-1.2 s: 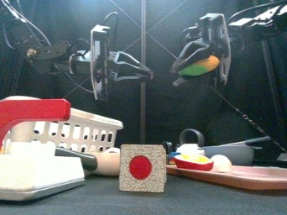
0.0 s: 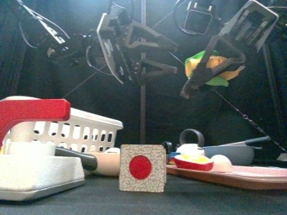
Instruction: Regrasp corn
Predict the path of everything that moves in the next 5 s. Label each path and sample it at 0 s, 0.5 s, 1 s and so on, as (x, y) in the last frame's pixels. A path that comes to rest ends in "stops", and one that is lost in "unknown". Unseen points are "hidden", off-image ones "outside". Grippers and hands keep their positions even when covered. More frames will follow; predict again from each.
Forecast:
toy corn with green husk: (212, 70) (209, 72) (207, 73) (208, 75) (210, 77) (209, 79) (212, 79) (236, 110) (265, 157) (262, 159) (260, 159)
robot's left gripper: (168, 64) (173, 64) (176, 57) (178, 62) (181, 66) (178, 74) (160, 80) (154, 79) (153, 82) (152, 85) (152, 85)
robot's right gripper: (195, 77) (192, 82) (191, 83) (192, 83) (193, 84) (193, 81) (191, 84) (218, 113) (226, 116) outside outside

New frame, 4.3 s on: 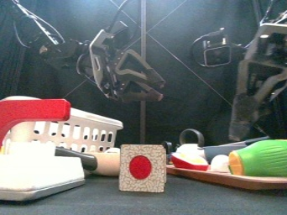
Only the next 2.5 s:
toy corn with green husk: (263, 158) (261, 159) (258, 159) (253, 159) (243, 141) (239, 121)
robot's right gripper: (270, 117) outside (281, 139) (269, 148) (263, 125) (251, 89)

